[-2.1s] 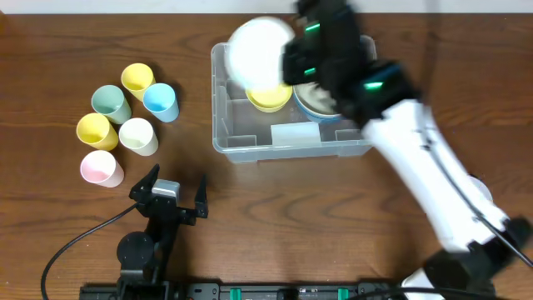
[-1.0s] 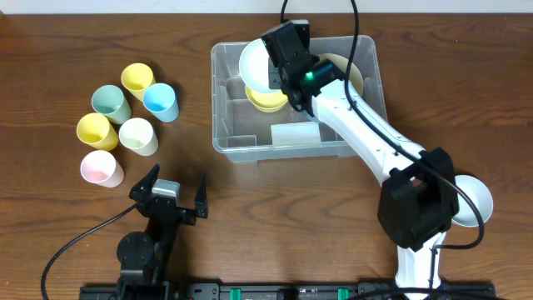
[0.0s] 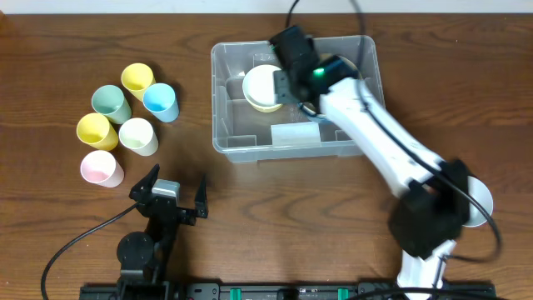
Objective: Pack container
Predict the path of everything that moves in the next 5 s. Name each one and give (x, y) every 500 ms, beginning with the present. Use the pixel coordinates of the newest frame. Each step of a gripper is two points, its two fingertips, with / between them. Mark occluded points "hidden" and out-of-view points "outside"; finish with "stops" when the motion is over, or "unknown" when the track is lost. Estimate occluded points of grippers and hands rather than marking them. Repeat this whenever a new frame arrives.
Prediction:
small grey-blue bowl: (466, 201) (466, 201) (466, 201) (466, 201) (466, 203) (466, 200) (453, 144) (386, 70) (294, 49) (275, 70) (266, 85)
robot's right gripper: (288, 83)/(316, 82) (428, 96)/(467, 114) (480, 155)/(509, 182) (447, 181)/(465, 202) (441, 186)/(449, 197) (450, 181)/(450, 181) (462, 119)/(462, 119) (342, 59)/(342, 59) (268, 74)/(268, 74) (259, 72)/(259, 72) (240, 91)/(269, 78)

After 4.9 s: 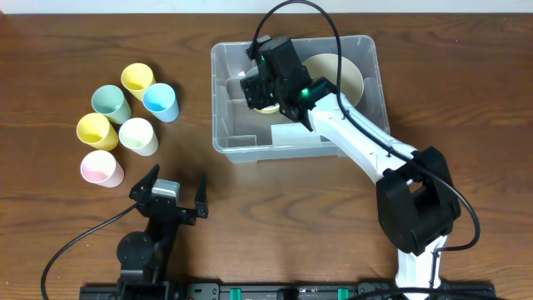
robot's left gripper: (160, 165)/(204, 174) (160, 165)/(204, 174) (160, 165)/(204, 174) (160, 166)/(204, 175) (130, 152)/(181, 154) (147, 105)/(192, 106) (162, 90)/(198, 96) (164, 95)/(197, 102) (171, 101)/(193, 106) (166, 96)/(185, 99) (164, 97)/(178, 99)
robot's right gripper: (241, 86)/(268, 75) (271, 59)/(314, 48) (440, 51)/(487, 71) (508, 71)/outside stops

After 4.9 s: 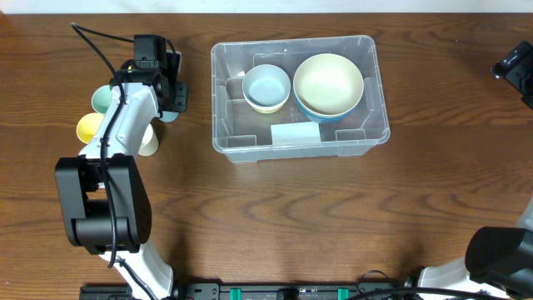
small white bowl: (266, 87) (266, 87) (266, 87) (266, 87) hidden (266, 87) (266, 87) (265, 99) hidden (265, 102) (265, 97)
small grey-blue bowl: (266, 86) (266, 86) (266, 86) (266, 86) hidden (266, 86) (266, 86) (265, 98) hidden (265, 101) (265, 96)
blue cup: (162, 103) (164, 99) (166, 96) hidden hidden hidden hidden hidden (301, 135) (301, 135) (297, 132)
clear plastic bin: (299, 99) (299, 99) (299, 99) (299, 99) (299, 99) (299, 99) (299, 99) (300, 109) stops
robot's left gripper: (164, 96)/(178, 98) (169, 99)/(173, 100) (172, 100)/(173, 100) (196, 81)/(197, 81) (271, 116)/(272, 117) (291, 134)/(291, 135) (302, 131)/(302, 132) (295, 122)/(312, 142) (284, 102)/(306, 125) (242, 170)/(256, 177) (249, 197)/(253, 198)

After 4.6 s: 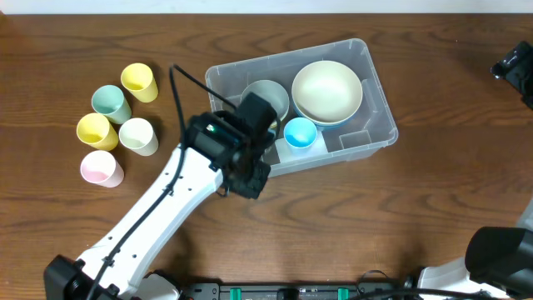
small white bowl: (265, 102) (264, 96) (264, 91) stops
small grey-blue bowl: (265, 101) (264, 95) (264, 90) stops
blue cup: (301, 135) (296, 131) (292, 127) stops
clear plastic bin: (301, 111) (298, 107) (296, 103) stops
robot's left gripper: (244, 182)/(253, 187) (253, 191)/(256, 193) (244, 163)/(248, 164) (225, 147)/(260, 159) (138, 78)/(186, 71) (134, 62)/(175, 63) (141, 72)/(177, 77) (156, 87)/(172, 89) (163, 86)/(163, 86) (154, 51)/(155, 51) (261, 94)/(262, 95)

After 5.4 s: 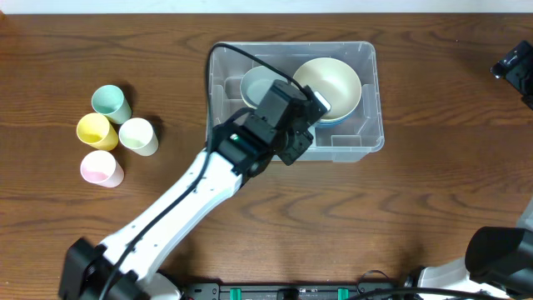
white cup: (139, 137) (139, 137) (139, 137) (139, 137) (139, 137) (139, 137) (142, 142) (147, 130) (206, 91) hidden hidden
robot's left gripper: (301, 126)/(302, 127) (302, 131)/(303, 132) (300, 127)/(301, 129) (283, 110)/(300, 129) (143, 76)/(178, 79) (139, 138)/(167, 134) (159, 142)/(161, 141) (163, 131)/(164, 131) (207, 97)/(208, 97) (294, 111)/(294, 112) (295, 118)/(296, 119)

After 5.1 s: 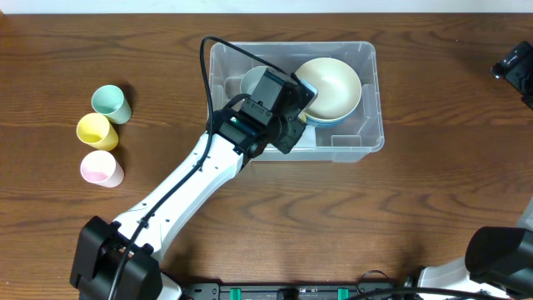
yellow cup: (97, 132) (97, 132) (97, 132) (97, 132) (97, 132) (97, 132) (97, 132) (90, 140) (77, 155) (66, 166) (64, 164)
robot's left gripper: (293, 122)/(294, 122) (284, 115)/(302, 131) (238, 86)/(267, 103) (102, 80)/(136, 74) (118, 95)/(146, 93) (112, 98)/(138, 96) (117, 100)/(132, 98) (128, 106)/(129, 106) (160, 70)/(161, 70) (243, 95)/(244, 95) (250, 125)/(251, 125)

